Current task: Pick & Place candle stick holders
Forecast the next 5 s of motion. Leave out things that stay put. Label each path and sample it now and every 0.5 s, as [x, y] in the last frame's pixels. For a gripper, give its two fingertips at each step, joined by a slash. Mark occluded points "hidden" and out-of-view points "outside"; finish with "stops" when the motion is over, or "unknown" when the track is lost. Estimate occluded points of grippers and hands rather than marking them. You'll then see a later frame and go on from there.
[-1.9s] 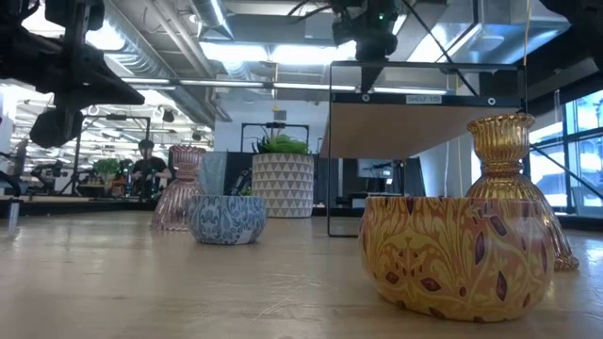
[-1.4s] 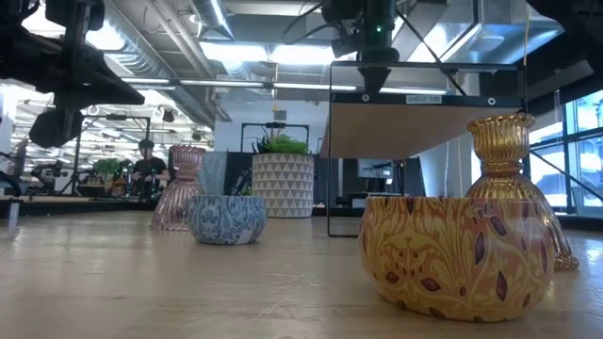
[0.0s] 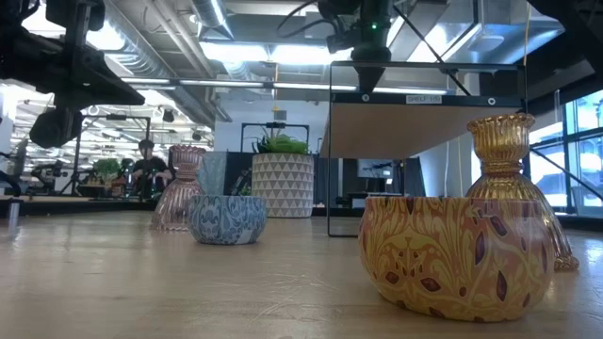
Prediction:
robot's left gripper: [141, 100]/[142, 99] [141, 100]/[141, 100] [140, 104]/[140, 103] [140, 104]/[140, 103] [135, 103]/[135, 102] [113, 78]/[113, 77] [114, 76]/[113, 76] [116, 77]/[116, 76] [122, 78]/[122, 78] [123, 80]/[123, 80] [116, 80]/[116, 79]
robot's right gripper: [361, 105]/[361, 103] [358, 103]/[358, 100] [351, 96]/[351, 93] [336, 54]/[340, 51] outside outside outside outside/[322, 23] [280, 36]/[316, 60] [212, 29]/[232, 53] [197, 124]/[212, 131]

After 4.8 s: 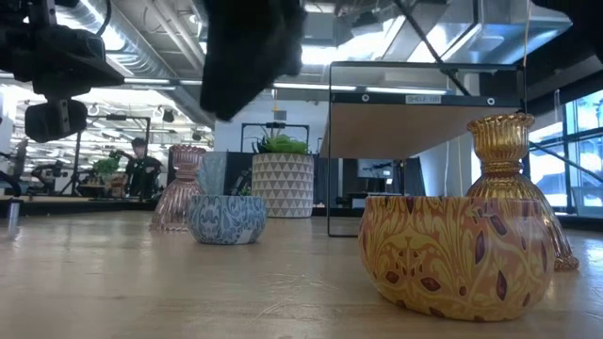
robot's left gripper: [117, 78]/[117, 77] [112, 84]/[112, 83] [112, 88]/[112, 87] [111, 98]/[111, 98] [112, 106]/[112, 105] [142, 104]/[142, 103] [138, 98]/[138, 97] [119, 92]/[119, 91] stops
robot's right gripper: [208, 105]/[222, 115] [195, 134]/[210, 140] [219, 55]/[242, 86] outside/[519, 1] outside outside [597, 36]/outside [511, 97]/[534, 115] [484, 125]/[511, 137] [496, 125]/[526, 137] [492, 138]/[519, 146]

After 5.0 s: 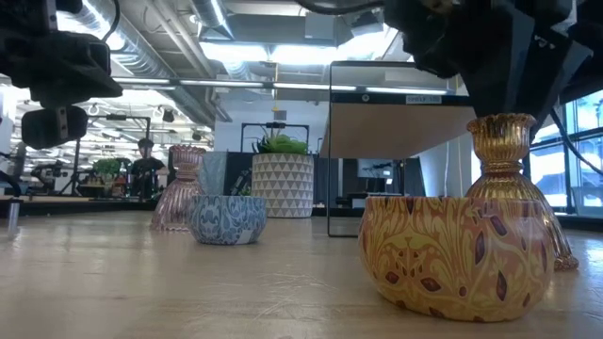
amber ribbed glass candlestick holder: [506, 196] [502, 195] [507, 178] [480, 93] [410, 10] [363, 6] [351, 31] [355, 60] [366, 84] [372, 97] [376, 103]
robot's left gripper: [115, 91]/[115, 90] [113, 90]/[113, 89] [113, 90]/[113, 89] [114, 90]/[114, 89] [131, 90]/[131, 89] [132, 73]/[132, 72] [127, 69]/[127, 68] [117, 64]/[117, 63] stops
robot's right gripper: [492, 138]/[519, 146] [495, 146]/[519, 153] [510, 150]/[521, 153] [488, 45]/[498, 51] outside outside [360, 16]/[365, 20] [360, 46]/[364, 49] [371, 71]/[376, 73] [373, 79]/[377, 81] [377, 88]/[382, 90]

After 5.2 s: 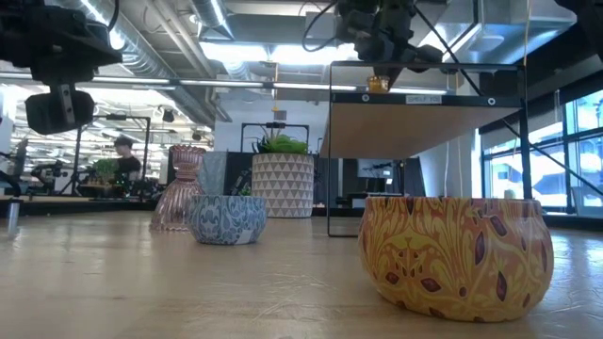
robot's left gripper: [114, 56]/[114, 55] [114, 55]/[114, 54] [114, 55]/[114, 54] [114, 56]/[114, 55] [114, 55]/[114, 55] outside outside outside [123, 19]/outside outside outside
robot's right gripper: [379, 92]/[384, 93] [380, 93]/[384, 94] [377, 93]/[388, 97] [376, 92]/[388, 96] [362, 64]/[374, 70] outside outside outside outside outside outside

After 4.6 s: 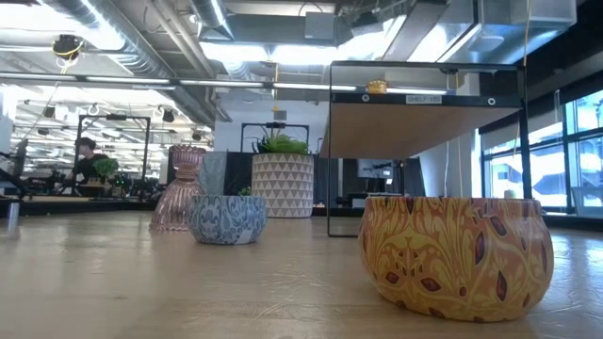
robot's left gripper: outside outside [126, 20]/outside [114, 73]/[134, 65] [95, 81]/[117, 54] [178, 113]/[216, 30] [347, 87]/outside [430, 87]/outside [390, 148]/[443, 66] [403, 137]/[460, 95] [407, 138]/[502, 11]

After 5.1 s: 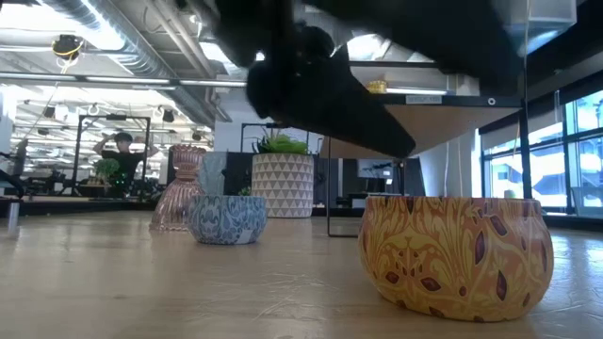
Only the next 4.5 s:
robot's left gripper: [404, 137]/[489, 51] [396, 158]/[450, 122] [417, 214]/[496, 219] [432, 208]/[546, 168] [431, 208]/[562, 144] [416, 267]/[527, 297] [434, 263]/[567, 243] [431, 273]/[556, 275] [425, 281]/[518, 286] [411, 297]/[470, 314]

